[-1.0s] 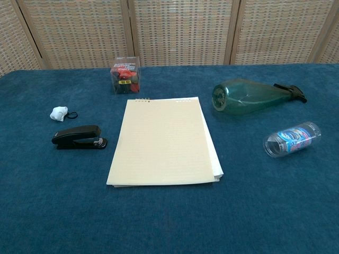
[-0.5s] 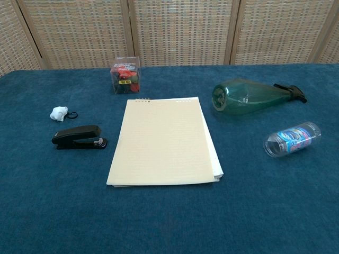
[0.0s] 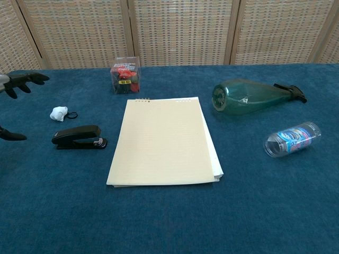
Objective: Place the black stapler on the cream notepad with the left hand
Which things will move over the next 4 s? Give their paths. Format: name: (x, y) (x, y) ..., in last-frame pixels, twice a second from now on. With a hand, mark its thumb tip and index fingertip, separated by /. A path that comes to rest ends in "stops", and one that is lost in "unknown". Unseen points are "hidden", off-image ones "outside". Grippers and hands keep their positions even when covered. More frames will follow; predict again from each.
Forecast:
black stapler: (79, 138) (79, 138) (79, 138) (80, 138) (84, 134) (106, 110) (141, 113) (158, 132) (159, 136)
left robot hand: (26, 138)/(49, 79) (60, 143)/(72, 122) (74, 148)/(82, 129) (81, 152)/(88, 129) (89, 147)/(95, 123) (109, 123)/(116, 98) (145, 126)/(153, 101) (161, 147)/(175, 115) (149, 117)/(165, 65)

